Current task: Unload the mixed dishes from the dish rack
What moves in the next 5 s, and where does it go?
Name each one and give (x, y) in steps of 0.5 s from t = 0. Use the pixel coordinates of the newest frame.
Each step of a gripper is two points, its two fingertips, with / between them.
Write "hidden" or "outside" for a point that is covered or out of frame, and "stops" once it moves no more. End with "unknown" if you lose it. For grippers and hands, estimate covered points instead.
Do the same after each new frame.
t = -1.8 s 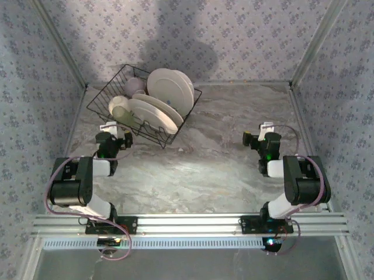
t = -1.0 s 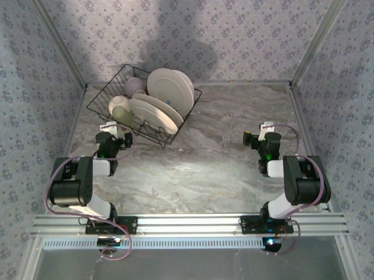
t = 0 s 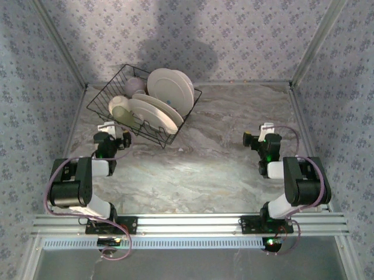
black wire dish rack: (144, 106) (144, 106) (144, 106) (144, 106) (144, 106) (144, 106) (145, 107) (148, 110) (168, 117) (185, 121) (196, 123)
multicolored patterned plate: (153, 117) (153, 117) (153, 117) (153, 117) (153, 117) (153, 117) (152, 118) (151, 122) (162, 132) (172, 135) (175, 134)
green and white striped plate: (158, 110) (158, 110) (158, 110) (158, 110) (158, 110) (158, 110) (158, 111) (158, 116) (172, 127) (182, 133) (186, 133)
robot's left gripper: (106, 134)/(125, 132) (85, 136)/(106, 128) (95, 141)/(114, 129) (123, 142)/(134, 133) (131, 136)/(138, 128) (134, 134)/(138, 129) (137, 131)/(137, 131) (134, 136)/(135, 136) (145, 140)/(146, 140) (162, 137)/(163, 137) (161, 132)/(162, 132)
robot's right gripper: (249, 132)/(268, 133) (258, 115)/(277, 122) (255, 117)/(267, 129) (229, 125)/(247, 130) (215, 136)/(234, 135) (214, 139)/(234, 137) (213, 140)/(232, 138) (216, 137)/(235, 136) (225, 132)/(244, 133) (237, 133)/(256, 138) (239, 134)/(258, 139)

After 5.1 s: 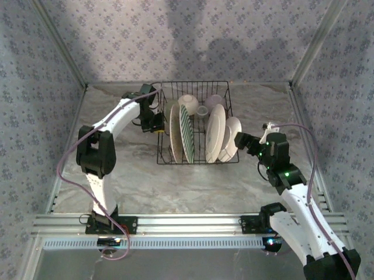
black wire dish rack: (197, 123) (184, 117) stops
multicolored patterned plate: (176, 134) (163, 127) (163, 127) (163, 127) (163, 127) (163, 127) (163, 127) (163, 127) (164, 127) (159, 124) (143, 115)
green and white striped plate: (186, 134) (174, 127) stops
robot's left gripper: (161, 131)/(161, 131) (149, 126)/(150, 126) (146, 127)/(149, 125) (125, 119)/(140, 113) (141, 125)/(157, 125) (146, 125)/(159, 125) (152, 123)/(158, 123) (155, 122)/(155, 122) (158, 121)/(158, 121) (154, 119)/(154, 119) (127, 113)/(127, 113)
robot's right gripper: (239, 134)/(258, 139) (232, 135)/(251, 138) (216, 150)/(231, 144) (223, 149)/(238, 145) (226, 147)/(241, 144) (227, 148)/(241, 144) (227, 150)/(241, 145) stops

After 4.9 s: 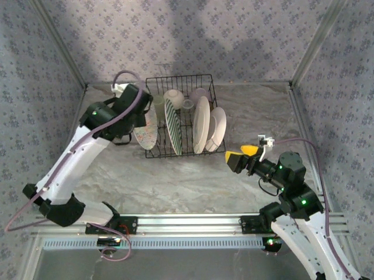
multicolored patterned plate: (146, 120) (131, 98) (184, 86) (191, 87) (193, 87) (195, 92) (195, 95) (199, 97) (228, 93) (255, 93) (260, 107)
robot's left gripper: (131, 113)/(131, 113) (107, 101)/(107, 101) (152, 86)/(152, 86) (161, 86)/(162, 86) (163, 91)/(163, 90) (164, 95)/(164, 94) (165, 97)/(165, 97) (163, 107)/(170, 95) (157, 114)/(164, 110) (148, 131)/(157, 135) (142, 136)/(154, 144)
robot's right gripper: (226, 152)/(240, 148) (224, 145)/(239, 141) (221, 118)/(231, 117) (219, 99)/(226, 105) (216, 96)/(222, 102) (217, 101)/(220, 104) (220, 103)/(220, 103) (223, 105)/(223, 105) (248, 96)/(248, 96) (269, 106)/(269, 107) (271, 116)/(271, 116)

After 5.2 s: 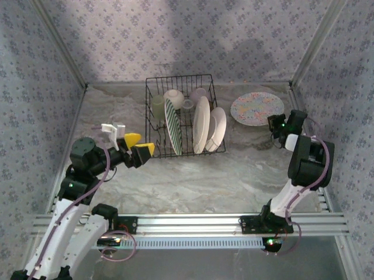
multicolored patterned plate: (257, 109) (252, 107) (248, 104) (246, 104) stops
robot's left gripper: (142, 136)/(154, 144) (142, 137)/(154, 144) (141, 136)/(154, 144) (141, 137)/(153, 145) (140, 137)/(153, 146) (139, 139)/(152, 146) (140, 139)/(154, 143) (146, 132)/(162, 133) (152, 120)/(171, 122) (157, 115)/(171, 117) (161, 112)/(170, 112)
robot's right gripper: (269, 118)/(269, 119) (262, 115)/(262, 116) (259, 112)/(260, 113) (257, 112)/(258, 118) (257, 109)/(260, 123) (263, 109)/(271, 125) (262, 119)/(274, 134) (247, 131)/(262, 138) (243, 133)/(258, 137) (241, 136)/(256, 138) (238, 141)/(252, 141)

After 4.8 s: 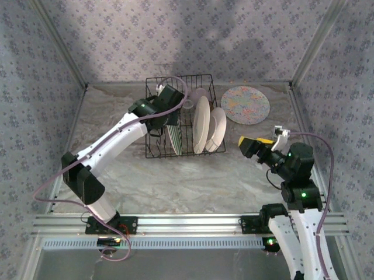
green and white striped plate: (174, 127) (174, 127) (174, 127) (173, 127) (168, 123) (154, 118) (167, 115) (184, 118) (189, 122) stops
robot's left gripper: (160, 113)/(171, 114) (162, 113)/(169, 113) (167, 111)/(167, 111) (167, 110)/(168, 110) (159, 105)/(160, 105) (135, 104)/(135, 104) (142, 104)/(142, 104) (156, 103)/(156, 103) (162, 108)/(162, 107) stops
robot's right gripper: (241, 138)/(256, 140) (235, 143)/(248, 142) (235, 144)/(247, 143) (234, 144)/(246, 143) (233, 144)/(245, 143) (232, 143)/(243, 143) (229, 137)/(238, 139) (222, 130)/(230, 134) (214, 130)/(220, 133) (216, 130)/(218, 131) (217, 129)/(217, 130)

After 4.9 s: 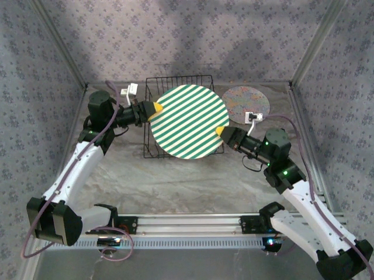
green and white striped plate: (189, 122) (199, 114) (218, 104) (252, 92) (254, 95) (247, 96) (245, 99) (245, 99) (245, 101) (246, 103) (246, 104)
robot's left gripper: (162, 108)/(162, 108) (159, 115)/(163, 106) (151, 119)/(158, 116) (143, 131)/(153, 137) (140, 134)/(152, 142) stops
robot's right gripper: (217, 129)/(217, 130) (217, 131)/(218, 131) (236, 114)/(236, 114) (269, 103)/(269, 103) (268, 104)/(268, 105) (260, 103)/(260, 103) (258, 106)/(258, 106) (258, 106)/(258, 107) (258, 107)/(258, 108) (258, 110)/(258, 114) (259, 108)/(261, 120)

